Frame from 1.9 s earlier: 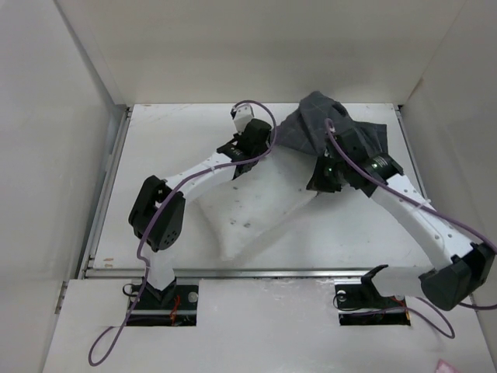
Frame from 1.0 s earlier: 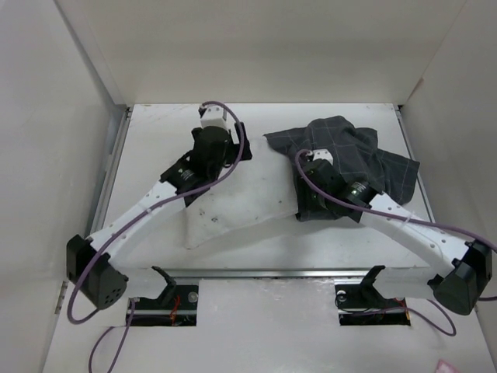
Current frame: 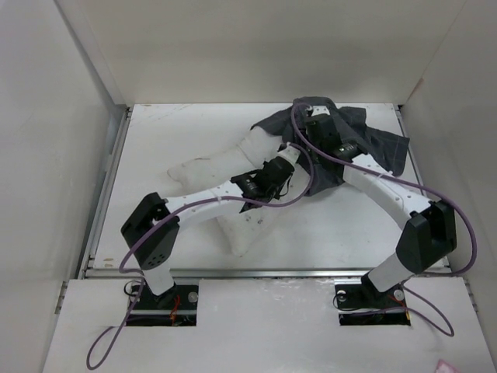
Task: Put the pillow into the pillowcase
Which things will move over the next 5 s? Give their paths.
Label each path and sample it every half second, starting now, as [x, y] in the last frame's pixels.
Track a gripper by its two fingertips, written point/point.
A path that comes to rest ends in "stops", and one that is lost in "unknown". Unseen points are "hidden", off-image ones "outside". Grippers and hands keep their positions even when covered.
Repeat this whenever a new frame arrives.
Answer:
white pillow: [245, 180] [244, 162] [245, 161] [248, 157] [258, 161] [268, 165] [245, 177] [225, 187] [225, 190] [224, 190] [228, 195]
dark grey checked pillowcase: [338, 141] [339, 134] [339, 134] [343, 138] [354, 169] [365, 200] [348, 191] [335, 182] [343, 174] [324, 147] [267, 127]
robot's left gripper: [272, 183]/[274, 183] [264, 161]/[266, 162] [265, 158]/[267, 158] [273, 143]/[274, 143] [284, 140]/[286, 140] [266, 152]/[268, 152] [231, 159]/[233, 158] [238, 173]/[239, 173] [245, 182]/[247, 182] [250, 170]/[252, 170] [248, 153]/[250, 153]
robot's right gripper: [297, 155]/[308, 154] [309, 169]/[330, 170] [314, 174]/[314, 174] [275, 162]/[275, 162] [272, 195]/[268, 187] [272, 211]/[259, 194] [262, 144]/[277, 128] [241, 136]/[266, 128] [272, 142]/[274, 141] [232, 150]/[232, 150] [221, 143]/[221, 143]

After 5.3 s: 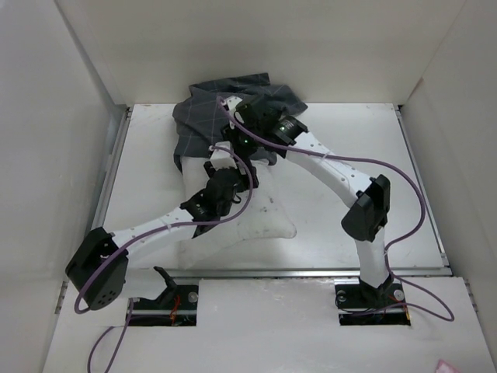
white pillow: [231, 198] [231, 200] [231, 200] [231, 200] [231, 200] [230, 199] [254, 162] [267, 137] [266, 134] [260, 140] [251, 143]
dark grey checked pillowcase: [230, 115] [230, 115] [230, 115] [230, 115] [230, 115] [230, 117] [229, 110] [233, 105] [235, 104] [236, 109] [237, 129]
robot's left gripper: [231, 169]/[254, 167] [212, 176]/[240, 172] [198, 201]/[223, 188] [186, 193]/[188, 191] [167, 187]/[168, 186] [145, 176]/[146, 174] [149, 182]/[165, 165] [190, 176]/[212, 169] [224, 164]/[241, 160] [232, 153]/[233, 152] [225, 174]/[226, 174]
robot's right gripper: [225, 158]/[233, 153] [220, 167]/[243, 151] [209, 174]/[233, 157] [224, 126]/[250, 119] [215, 171]/[235, 148] [211, 207]/[222, 189] [243, 141]/[243, 141] [256, 99]/[256, 99] [255, 96]/[255, 96] [252, 105]/[252, 105] [263, 105]/[263, 105]

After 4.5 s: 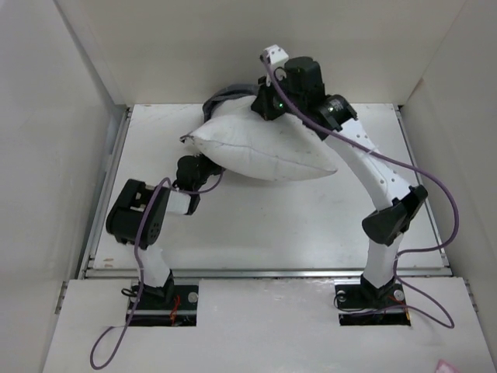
white pillow: [260, 141] [250, 143] [236, 141] [228, 167] [216, 186] [219, 185] [216, 185] [233, 193] stops
dark grey checked pillowcase: [236, 109] [237, 129] [197, 129] [185, 127] [131, 174] [141, 160] [157, 139] [167, 140] [171, 138] stops
robot's left gripper: [232, 153]/[233, 152] [225, 175]/[226, 174] [212, 171]/[214, 171] [199, 169]/[200, 168] [197, 167]/[199, 167] [232, 163]/[233, 163] [237, 134]/[259, 134] [203, 140]/[230, 138] [172, 215]/[194, 196] [160, 212]/[177, 190] [168, 192]/[169, 191]
robot's right gripper: [252, 105]/[252, 105] [263, 105]/[263, 105] [273, 99]/[273, 99] [239, 142]/[239, 142] [213, 164]/[213, 164] [235, 157]/[236, 157] [257, 156]/[283, 161] [324, 144]/[349, 155] [216, 198]/[234, 175] [215, 192]/[215, 192] [215, 189]/[215, 189]

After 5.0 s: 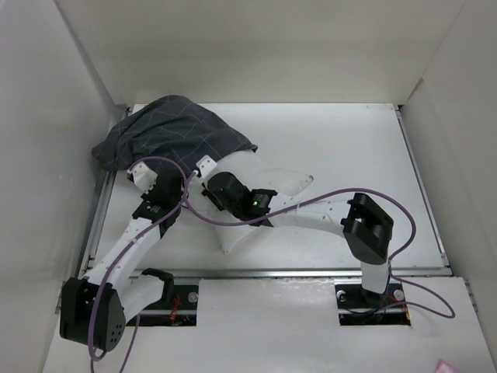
white pillow: [237, 192] [235, 174] [225, 169] [250, 176] [251, 175] [250, 173] [244, 168] [236, 181] [236, 183] [225, 181] [221, 179]
dark grey checked pillowcase: [171, 138] [159, 137] [171, 118] [202, 124] [203, 123] [203, 122] [197, 117] [192, 120] [188, 120] [185, 120] [183, 118]
robot's left gripper: [168, 192]/[169, 191] [208, 191]/[209, 190] [212, 196]/[226, 196] [190, 175]/[209, 168] [195, 164]/[211, 161] [199, 163]/[200, 163] [209, 183]/[213, 182] [194, 170]/[220, 162] [212, 174]/[233, 170] [202, 178]/[204, 178] [195, 173]/[197, 172]
robot's right gripper: [215, 189]/[215, 189] [211, 157]/[211, 157] [218, 146]/[218, 146] [249, 158]/[249, 158] [248, 162]/[248, 162] [243, 152]/[243, 152] [232, 143]/[233, 143] [237, 149]/[264, 144] [254, 140]/[278, 135] [257, 153]/[275, 141] [255, 140]/[259, 138]

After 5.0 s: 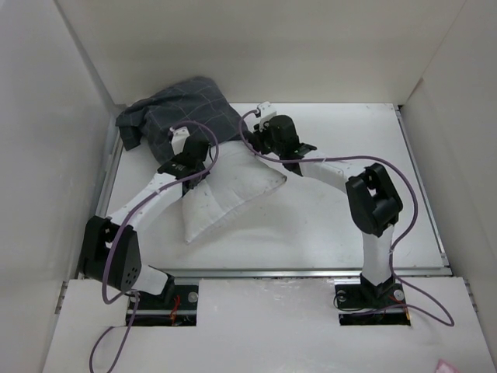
white pillow: [221, 179] [230, 189] [230, 200] [219, 208] [222, 180] [229, 163] [238, 167] [235, 188] [238, 193] [243, 168] [259, 165]
dark grey checked pillowcase: [182, 118] [190, 123] [198, 127] [202, 126] [214, 114] [233, 108] [255, 110] [261, 116] [261, 120] [272, 117] [303, 122]
robot's left gripper: [194, 173]/[196, 172] [208, 159]/[238, 160] [242, 168]/[271, 170] [226, 180]/[256, 175] [237, 159]/[239, 158] [242, 109]/[244, 108] [253, 132]/[271, 125] [229, 138]/[260, 134] [240, 180]/[264, 185] [256, 146]/[258, 146] [258, 130]/[260, 130]
robot's right gripper: [257, 139]/[258, 138] [261, 134]/[261, 134] [267, 132]/[267, 132] [272, 130]/[272, 130] [275, 132]/[275, 132] [278, 148]/[278, 148] [288, 155]/[288, 155] [295, 154]/[295, 154] [292, 159]/[292, 159] stops

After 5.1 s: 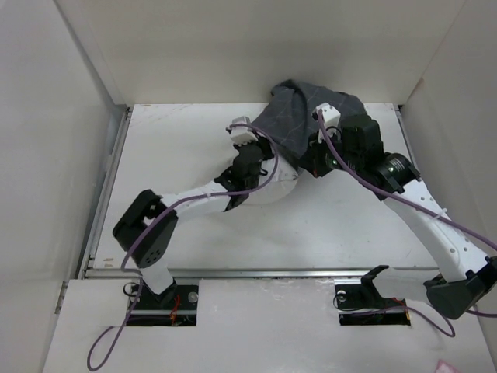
white pillow: [262, 166] [260, 180] [262, 186] [265, 189] [301, 206] [314, 211] [321, 213] [337, 213] [345, 221] stops
dark grey checked pillowcase: [309, 123] [338, 144] [343, 151] [343, 151] [360, 147] [367, 146] [364, 143] [359, 135] [354, 135] stops
robot's left gripper: [265, 137]/[266, 136] [260, 159]/[286, 155] [217, 158]/[245, 149] [177, 155]/[203, 138] [169, 152]/[193, 134] [191, 154]/[216, 143] [190, 154]/[215, 143] [219, 151]/[241, 153] [282, 158]/[294, 173] [296, 145]/[314, 157] [306, 153]/[307, 154]
robot's right gripper: [296, 162]/[296, 162] [295, 191]/[295, 191] [286, 191]/[308, 181] [229, 190]/[252, 178] [291, 213]/[320, 209] [271, 164]/[302, 166] [294, 187]/[299, 187] [315, 161]/[315, 161] [332, 184]/[332, 184] stops

